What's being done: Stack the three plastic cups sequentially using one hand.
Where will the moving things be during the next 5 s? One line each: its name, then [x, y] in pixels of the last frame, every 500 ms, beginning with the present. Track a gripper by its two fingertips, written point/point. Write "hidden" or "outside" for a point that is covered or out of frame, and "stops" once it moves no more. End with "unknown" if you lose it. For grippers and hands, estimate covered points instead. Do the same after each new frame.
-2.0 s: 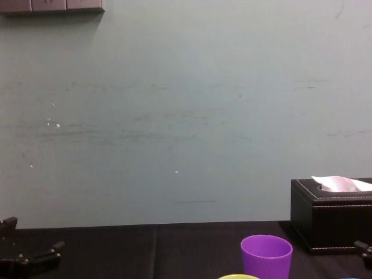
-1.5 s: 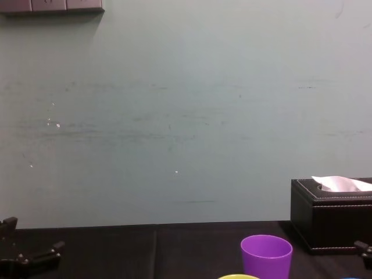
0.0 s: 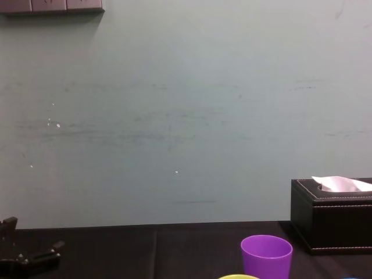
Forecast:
blue plastic cup: [350, 278] [350, 278] [350, 278] [350, 278] [350, 278] [350, 278] [350, 278] [349, 278] [348, 278] [353, 275] [342, 253]
right gripper: outside outside outside outside outside outside outside outside outside [348, 278]/[369, 259] [330, 256]/[354, 236]

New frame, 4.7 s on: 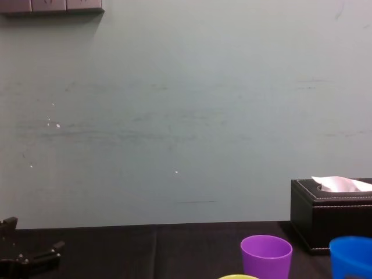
blue plastic cup: [357, 273] [333, 240] [308, 207] [284, 201] [270, 205] [268, 214] [268, 220] [267, 224] [267, 259] stops
right gripper: [348, 278]/[369, 259] [319, 240]/[344, 220] [289, 201]/[319, 182] [265, 195]/[293, 176] [250, 200]/[277, 180] [249, 208]/[275, 188] [249, 214]/[275, 194] [249, 219]/[274, 198] [246, 221]/[278, 196] [246, 220]/[278, 196] [267, 223]/[296, 198]

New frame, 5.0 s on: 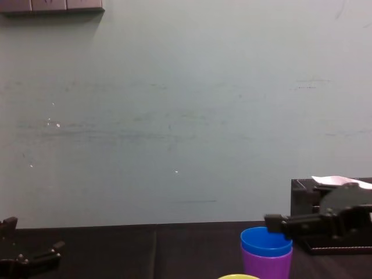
yellow-green plastic cup: [238, 277] [238, 277] [238, 277] [238, 277] [238, 277] [238, 277] [238, 277] [237, 277] [237, 277] [242, 276] [249, 257]
right gripper: [267, 223]/[296, 198] [302, 264]/[320, 227] [288, 276]/[308, 266] [266, 278]/[291, 278] [248, 278]/[274, 278] [231, 278]/[256, 278] [221, 278]/[245, 278] [220, 278]/[246, 278] [220, 278]/[246, 278] [224, 278]/[250, 278] [231, 262]/[259, 248]

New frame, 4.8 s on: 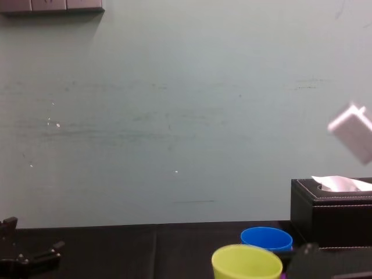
yellow-green plastic cup: [246, 273] [254, 232] [262, 197] [269, 191] [267, 199] [266, 204] [265, 212] [267, 221] [267, 232] [267, 243] [267, 252]
right gripper: [228, 278]/[255, 267] [237, 237]/[264, 220] [246, 201]/[272, 180] [253, 194]/[278, 175] [251, 201]/[276, 183] [250, 207]/[274, 188] [250, 214]/[274, 195] [251, 221]/[275, 201] [250, 222]/[275, 200] [250, 223]/[274, 199] [252, 221]/[276, 197]

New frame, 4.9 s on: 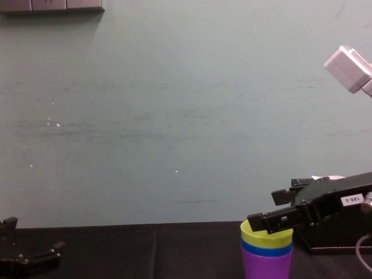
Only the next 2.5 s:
right gripper: [249, 223]/[274, 198] [261, 214]/[286, 192] [294, 203]/[323, 182] [329, 201]/[362, 180] [342, 213]/[371, 192] [342, 216]/[371, 195]

